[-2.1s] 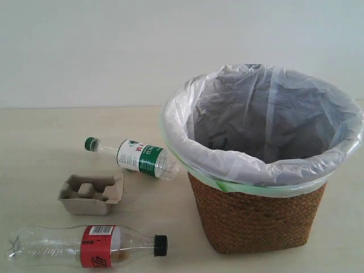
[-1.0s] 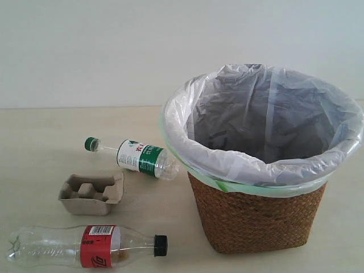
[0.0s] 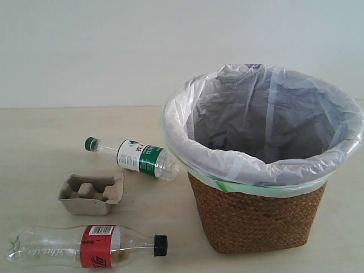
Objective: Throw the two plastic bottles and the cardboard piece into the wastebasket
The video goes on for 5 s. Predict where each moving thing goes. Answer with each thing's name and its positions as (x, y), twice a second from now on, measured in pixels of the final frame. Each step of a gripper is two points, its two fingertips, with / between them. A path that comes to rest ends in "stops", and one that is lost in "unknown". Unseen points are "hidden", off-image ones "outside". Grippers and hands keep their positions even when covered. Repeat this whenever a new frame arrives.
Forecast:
clear cola bottle with red label: (86, 246) (86, 246) (86, 246) (86, 246) (86, 246) (87, 246) (90, 244) (90, 245) (87, 255) hidden hidden
robot's left gripper: outside outside outside (11, 214)/(11, 217) (27, 237)/(26, 243) (34, 226)/(26, 266) (43, 223)/(35, 262) (47, 238)/outside (42, 258)/outside (39, 234)/(41, 268) (4, 163)/(31, 185)

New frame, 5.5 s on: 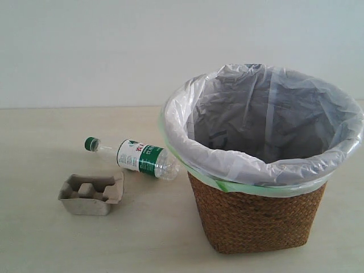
clear cola bottle with red label: hidden hidden hidden (101, 107) (243, 115) hidden hidden hidden hidden hidden hidden
robot's left gripper: outside outside outside (149, 25)/outside (73, 88)/(127, 79) (9, 165)/(62, 185) (60, 148)/(70, 191) (77, 169)/(73, 212) (86, 161)/(79, 205) (89, 162)/(82, 205) (90, 179)/(82, 222)

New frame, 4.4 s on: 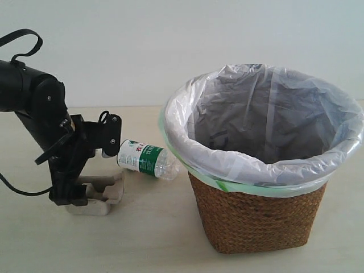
cardboard egg tray piece: (92, 195) (92, 195) (87, 194) (50, 160) hidden (250, 65) hidden hidden hidden hidden hidden
clear water bottle with green label: (134, 157) (134, 157) (134, 157) (134, 157) (134, 157) (134, 157) (134, 157) (134, 157) (134, 157) (130, 159) (124, 162)
robot's left gripper: (88, 159)/(82, 202) (89, 180)/(82, 222) (85, 193)/(84, 211) (62, 187)/(69, 202) outside outside (43, 109)/(100, 107) (47, 145)/(100, 147) (120, 153)/(158, 125) (122, 163)/(158, 133) (112, 182)/(150, 153)

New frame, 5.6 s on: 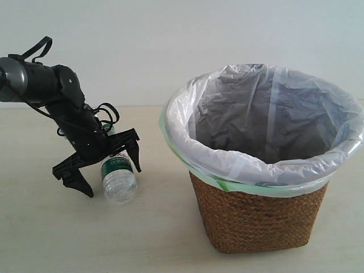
clear water bottle with green label: (116, 165) (112, 160) (68, 148) (0, 117) hidden (239, 41) (266, 130) (269, 139) (273, 139) stops
robot's left gripper: (94, 194)/(139, 171) (103, 181)/(129, 168) (52, 159)/(84, 159) outside outside (155, 15)/outside (34, 95)/(98, 103) outside/(30, 213) outside outside outside

